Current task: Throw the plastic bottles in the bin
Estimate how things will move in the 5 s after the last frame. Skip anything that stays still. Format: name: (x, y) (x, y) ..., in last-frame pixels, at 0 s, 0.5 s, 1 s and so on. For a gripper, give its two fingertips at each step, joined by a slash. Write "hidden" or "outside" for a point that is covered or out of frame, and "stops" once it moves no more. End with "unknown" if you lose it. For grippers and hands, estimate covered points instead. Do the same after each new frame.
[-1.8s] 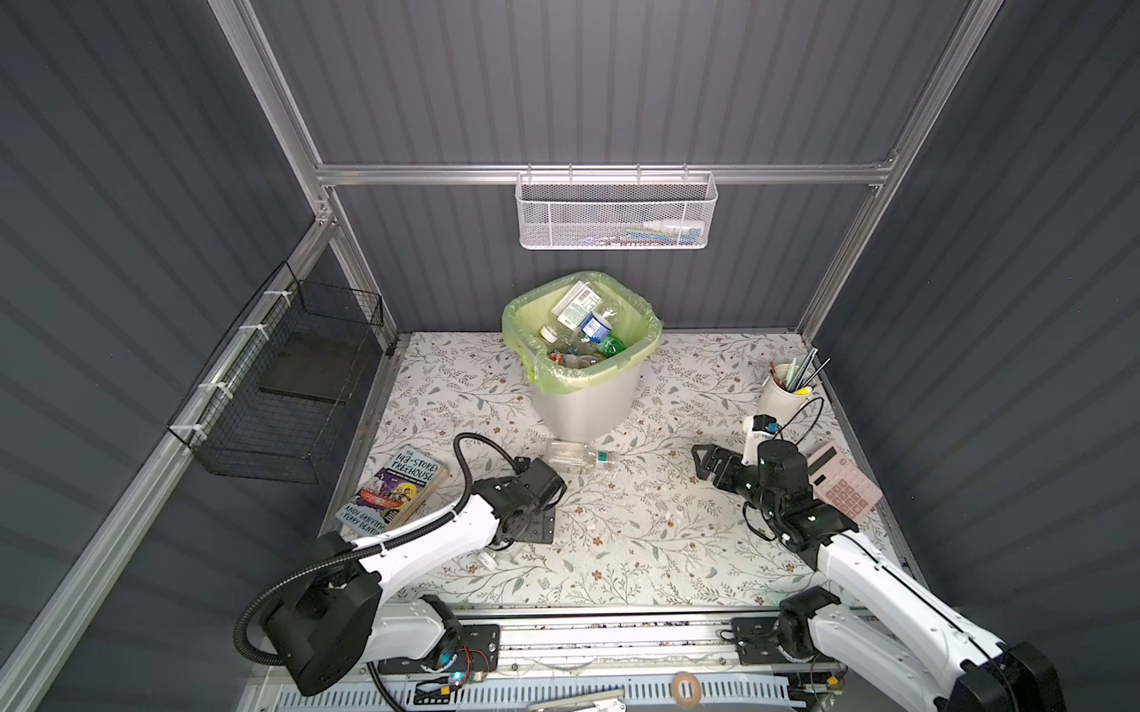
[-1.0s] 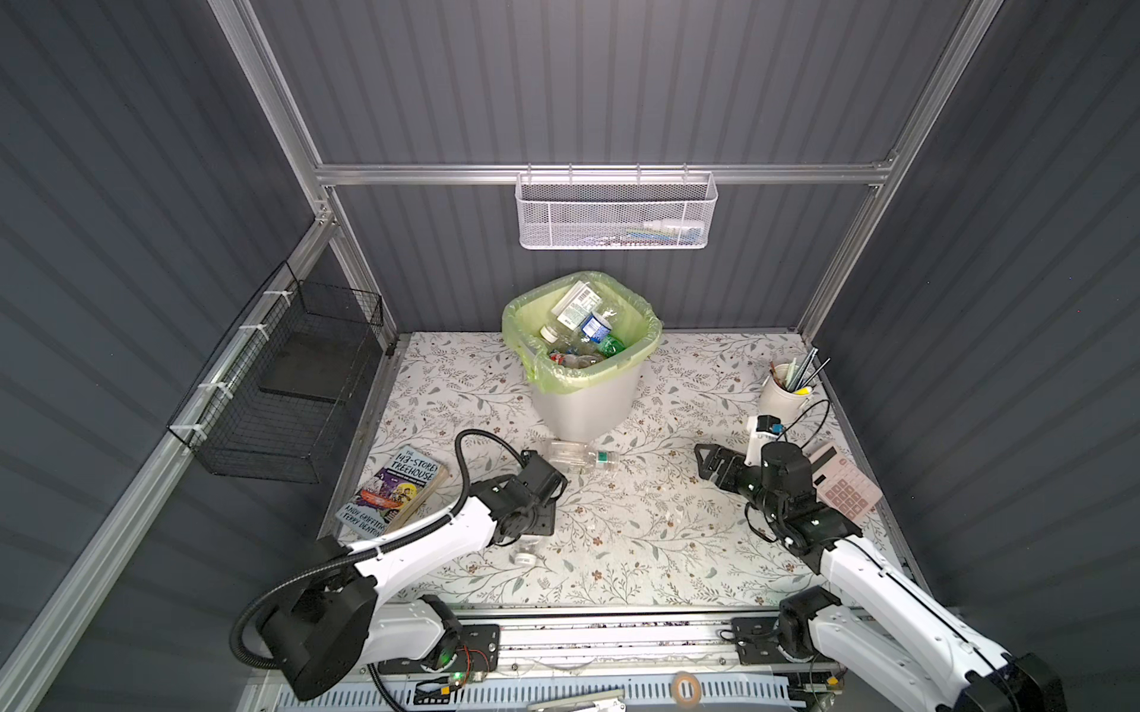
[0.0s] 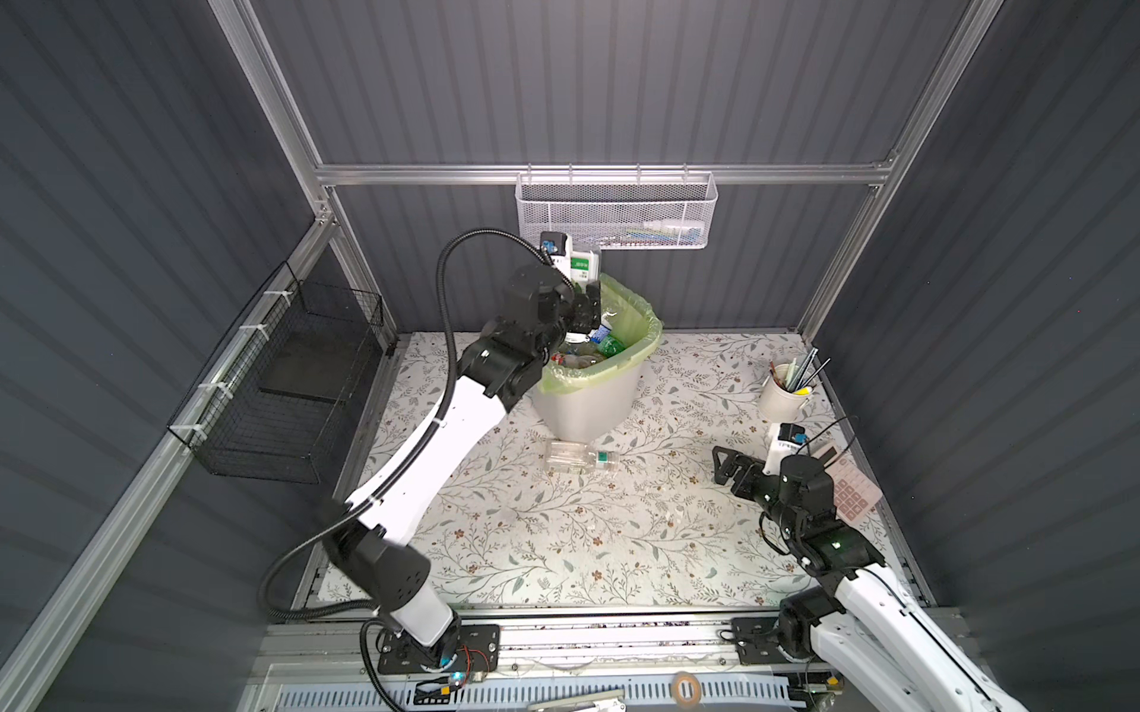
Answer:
bottle with green and white label: (582, 285) (552, 315) stops
robot's left gripper: (560, 282)/(600, 285) (521, 302)/(576, 306) (492, 388)/(543, 387) (460, 437)/(509, 427) (464, 456)/(510, 444) (464, 457)/(510, 445) (467, 462)/(513, 451) (469, 463)/(515, 452) (475, 465)/(520, 455) stops
robot's right gripper: (716, 449)/(754, 459) (710, 449)/(747, 458) (644, 445)/(680, 439) (607, 457)/(638, 444) (589, 472)/(613, 457) (590, 486)/(619, 468) (587, 469)/(617, 453) (569, 495)/(593, 479) (560, 478)/(594, 462) (569, 483)/(587, 473) (616, 519)/(635, 508)

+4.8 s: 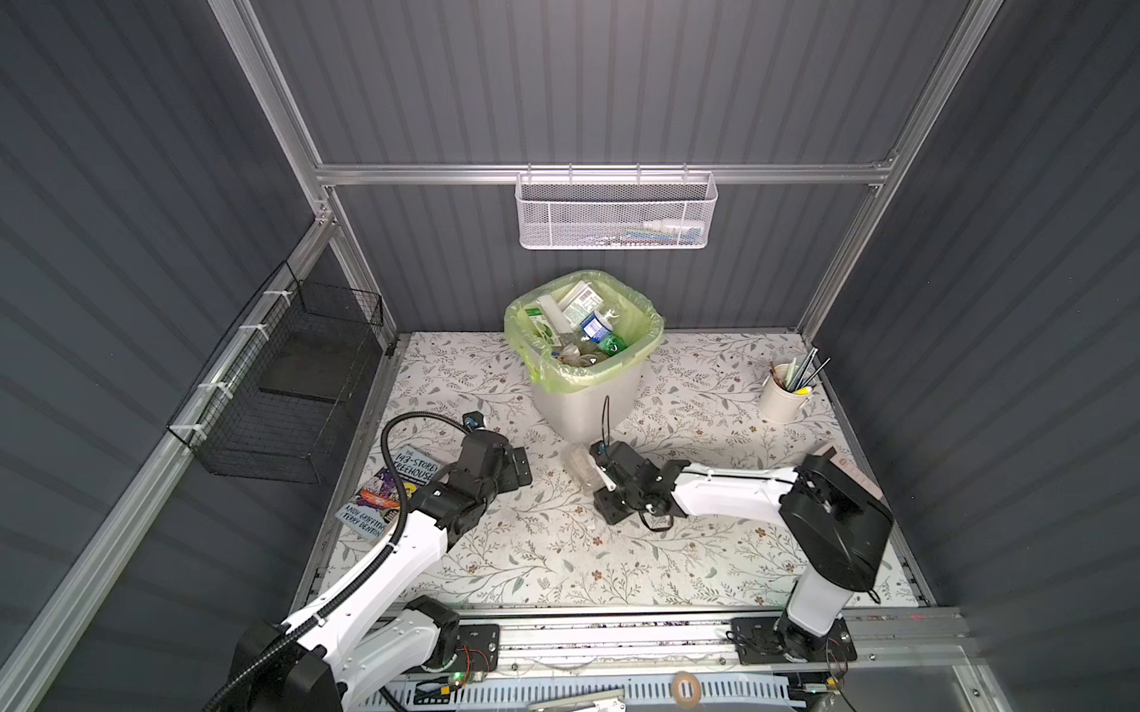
clear bottle with green cap: (586, 472) (592, 474) (599, 474) (630, 460) (669, 367) (643, 308) (574, 304) stops
robot's left gripper: (479, 466)/(523, 456) (484, 466)/(527, 456) (481, 466)/(525, 456) (480, 468)/(524, 458) (480, 469)/(524, 459) (484, 473)/(528, 466) (481, 471)/(525, 464) (462, 459)/(509, 452) (446, 448)/(492, 443) (431, 449)/(474, 443) (434, 435)/(476, 430)
robot's right gripper: (597, 504)/(612, 495) (614, 518)/(647, 502) (597, 498)/(625, 483) (615, 490)/(635, 480) (676, 398)/(701, 391) (590, 304)/(617, 297) (642, 318)/(685, 308) (730, 428)/(779, 425) (751, 437)/(795, 441) (743, 415)/(785, 416) (743, 415)/(785, 417)

